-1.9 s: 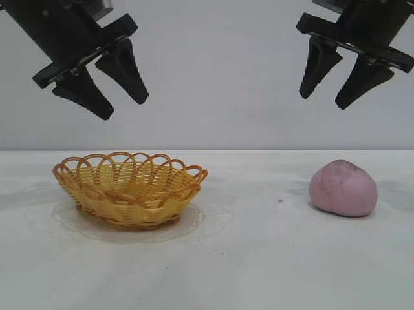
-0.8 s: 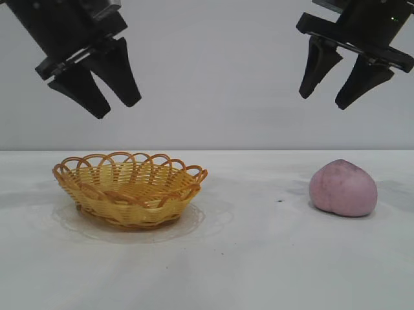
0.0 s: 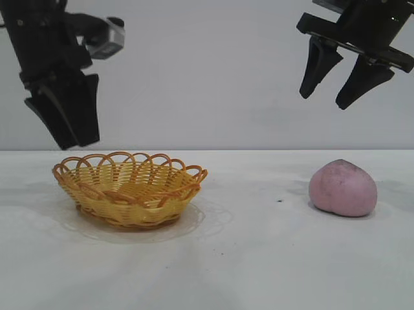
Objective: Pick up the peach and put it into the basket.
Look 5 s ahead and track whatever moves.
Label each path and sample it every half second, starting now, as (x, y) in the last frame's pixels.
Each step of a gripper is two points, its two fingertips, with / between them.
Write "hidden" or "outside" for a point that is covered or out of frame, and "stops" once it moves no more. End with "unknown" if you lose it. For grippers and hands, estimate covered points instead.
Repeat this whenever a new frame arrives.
yellow wicker basket: (130, 189) (137, 183) (174, 159) (201, 158) (201, 184) stops
robot's left gripper: (76, 153)/(89, 151) (82, 183)/(82, 183) (122, 129)/(122, 129) (141, 163)/(141, 163) (133, 190)/(149, 177) (108, 161)/(148, 133) (52, 120)/(81, 113) outside outside outside outside

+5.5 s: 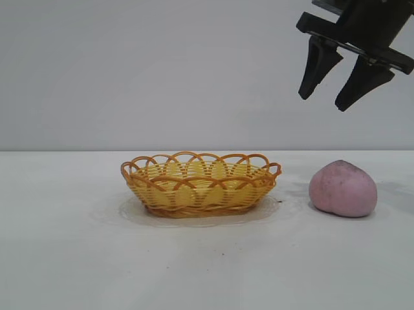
pink peach: (343, 189) (343, 189) (343, 189) (343, 189) (344, 190) (347, 191) (314, 176) (242, 153) (205, 162) (202, 172) (202, 173)
robot's right gripper: (305, 102)/(330, 111) (306, 92)/(331, 100) (331, 80)/(350, 89) (351, 114)/(367, 120) (340, 158)/(369, 161) (334, 187)/(353, 190) (327, 143)/(327, 143) (229, 103)/(229, 103) (198, 145)/(213, 147) (210, 142)/(235, 145) (302, 119)/(323, 119)

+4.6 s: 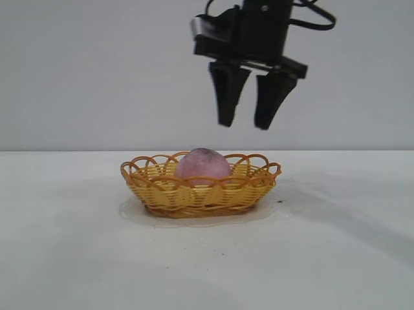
robot's right gripper: (228, 130)/(251, 133) (332, 119)/(355, 118) (379, 86)/(403, 83) outside outside stops

